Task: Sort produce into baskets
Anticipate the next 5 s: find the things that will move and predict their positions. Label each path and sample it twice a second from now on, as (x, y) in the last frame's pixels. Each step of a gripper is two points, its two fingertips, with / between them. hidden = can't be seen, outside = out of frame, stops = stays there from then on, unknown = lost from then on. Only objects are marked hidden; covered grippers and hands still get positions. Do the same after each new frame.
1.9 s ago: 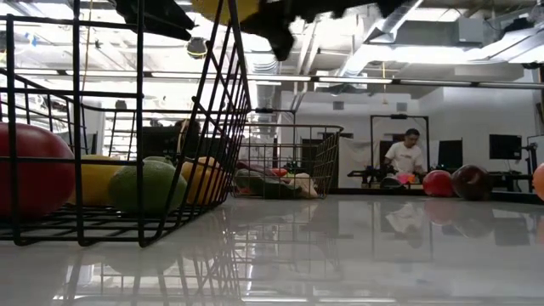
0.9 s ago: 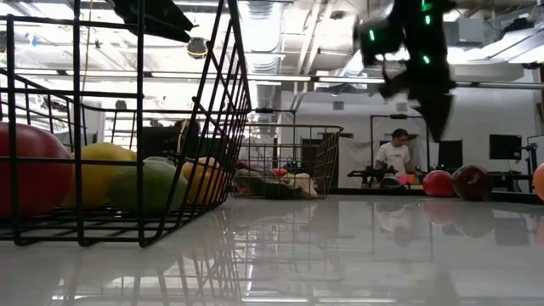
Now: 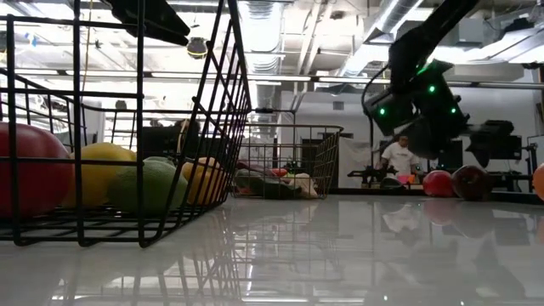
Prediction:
dark red apple: (471, 183) (472, 183) (462, 171) (424, 134) (280, 25) (153, 17) (100, 112) (67, 168) stops
robot's right gripper: (486, 163)/(453, 156) (491, 180)/(459, 175) (485, 167)/(456, 162) (454, 131)/(429, 120) (309, 31)/(300, 44) outside/(188, 17) outside/(189, 33) (293, 59)/(295, 65) (371, 135)/(385, 127) (408, 170)/(426, 159) (414, 186)/(433, 173)

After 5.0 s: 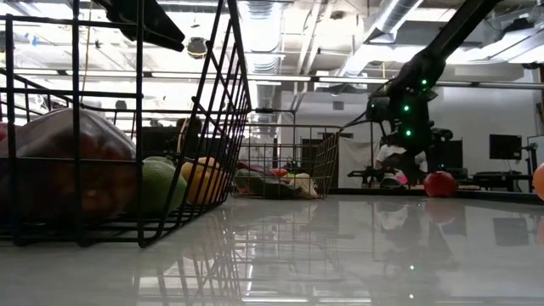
red mango: (440, 184) (436, 182) (439, 182) (484, 185) (484, 186) (503, 187) (473, 179) (372, 122) (302, 126) (232, 130) (177, 136)
robot's left gripper: (184, 49)/(185, 41) (184, 49)/(185, 41) (183, 50)/(184, 42) (182, 52)/(182, 44) (181, 52)/(183, 44) (182, 52)/(183, 44) (182, 52)/(183, 44) (182, 52)/(183, 44) (188, 43)/(190, 32) stops
robot's right gripper: (414, 186)/(433, 173) (404, 182)/(420, 171) (403, 164)/(423, 153) (448, 178)/(465, 164) (473, 182)/(486, 167) (493, 194)/(502, 177) (472, 179)/(476, 167) (373, 111)/(383, 123) outside/(271, 1) outside/(217, 40) (251, 23)/(257, 62)

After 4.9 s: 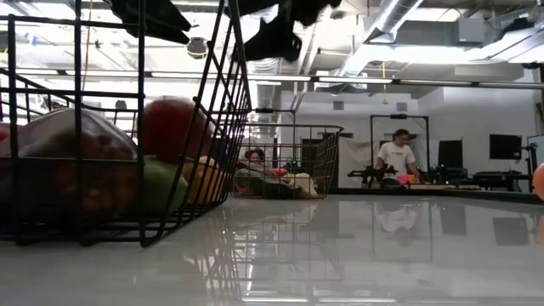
red mango: (176, 133) (183, 144) (189, 153) (189, 153) (189, 153) (189, 153) (189, 153) (189, 153) (187, 160) (184, 171) (184, 171)
orange: (541, 182) (541, 182) (541, 182) (541, 182) (540, 179) (438, 122) (337, 64) (238, 53) (129, 81) (59, 108) (74, 111)
robot's left gripper: (189, 41)/(191, 30) (187, 45)/(188, 35) (180, 45)/(172, 30) (181, 46)/(175, 34) (176, 53)/(169, 41) (178, 50)/(171, 38) (181, 46)/(177, 36) (190, 30)/(187, 18) (194, 12)/(193, 1) (181, 0)/outside (146, 39)/(130, 15)
robot's right gripper: (228, 16)/(235, 61) (423, 117)/(416, 118) (516, 148)/(492, 139) outside/(525, 152) outside outside/(542, 173) (435, 134)/(421, 148) (208, 10)/(215, 59) (210, 28)/(215, 70) (277, 51)/(280, 74) (326, 48)/(326, 73)

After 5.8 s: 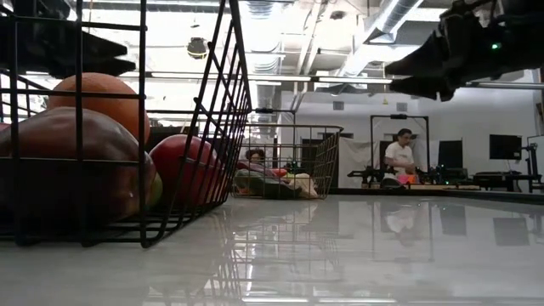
robot's left gripper: (134, 64)/(127, 50) (128, 66)/(115, 55) (123, 63)/(108, 50) (130, 68)/(121, 62) stops
robot's right gripper: (382, 71)/(388, 88) (408, 69)/(411, 87) (416, 93)/(416, 110) (412, 102)/(418, 113) stops

